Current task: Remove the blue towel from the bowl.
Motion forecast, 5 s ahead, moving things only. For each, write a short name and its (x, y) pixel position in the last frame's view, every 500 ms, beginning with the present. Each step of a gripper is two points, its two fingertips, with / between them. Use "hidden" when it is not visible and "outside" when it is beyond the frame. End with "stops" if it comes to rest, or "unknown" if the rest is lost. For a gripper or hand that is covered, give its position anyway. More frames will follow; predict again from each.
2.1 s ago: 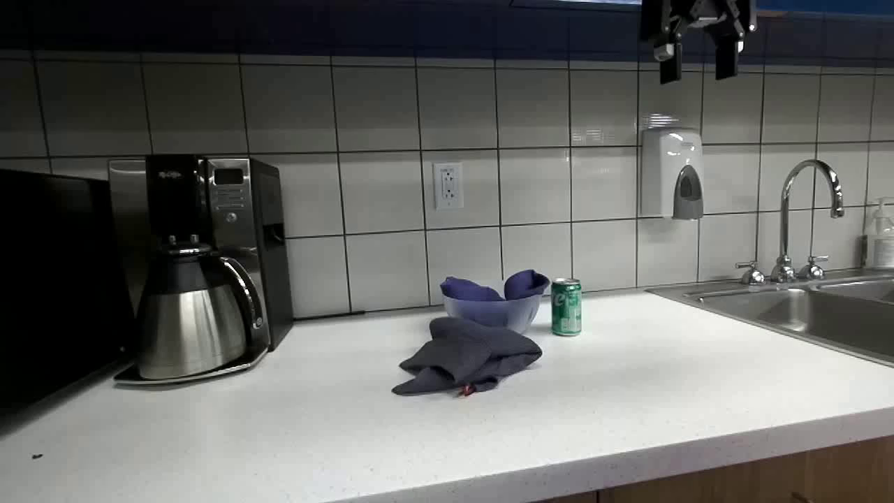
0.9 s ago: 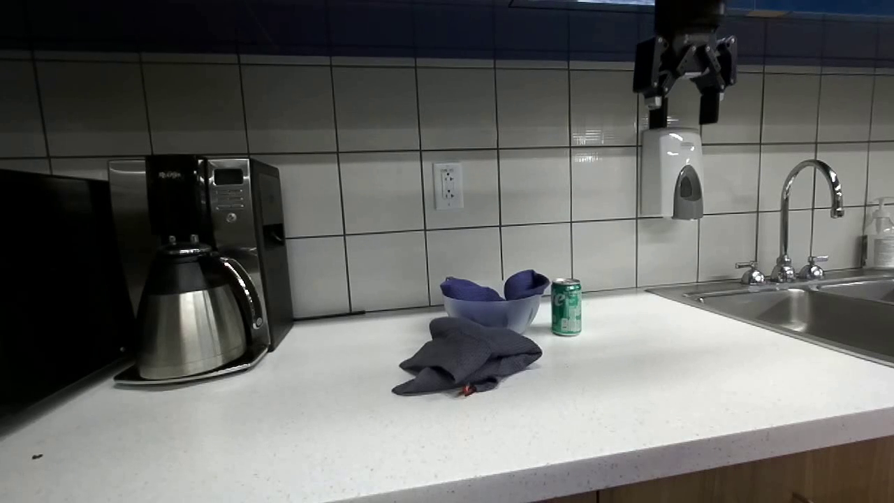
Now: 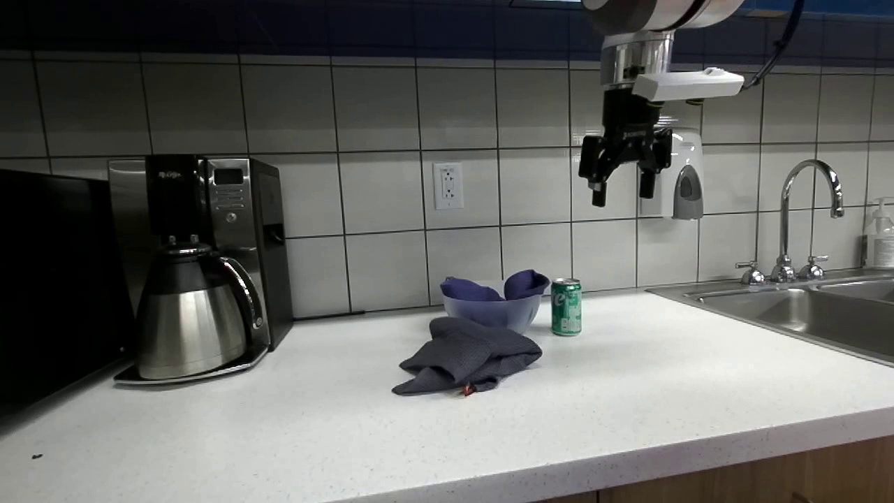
gripper: (643, 198)/(602, 206) (615, 218)/(572, 226) (594, 232)/(553, 238) (572, 254)/(532, 260) (554, 262)/(515, 268) (539, 272)/(500, 277) (533, 280)/(494, 284) (536, 295)/(497, 300) (535, 299)/(498, 304) (523, 303)/(507, 306) (515, 304)/(514, 304)

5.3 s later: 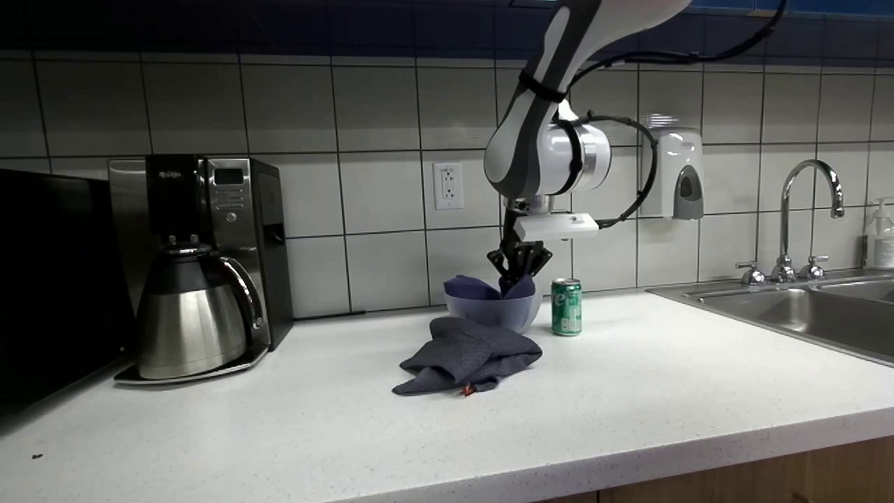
blue towel: (493, 300) (507, 279) (522, 258) (535, 235) (546, 217) (570, 232) (609, 265) (656, 299) (705, 323) (743, 369) (765, 397)
gripper: (515, 296)/(514, 296) (513, 255)/(513, 256) (535, 206)/(534, 206) (545, 161)/(544, 162) (566, 130)/(565, 130) (597, 146)/(596, 146) (651, 171)/(650, 171) (694, 200)/(692, 200) (771, 227)/(770, 227) (817, 253)/(808, 256) (805, 242)/(760, 261)

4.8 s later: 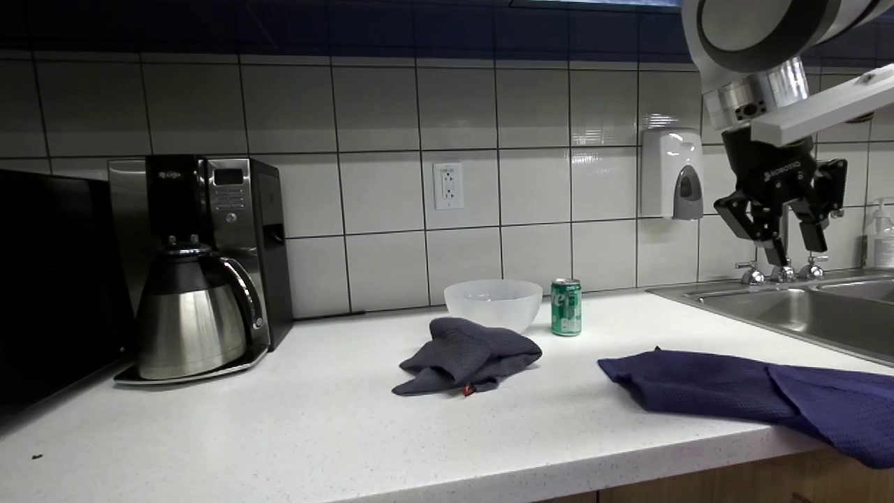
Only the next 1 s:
gripper: (814, 250)/(782, 263) (777, 226)/(718, 251) (740, 231)/(672, 243)

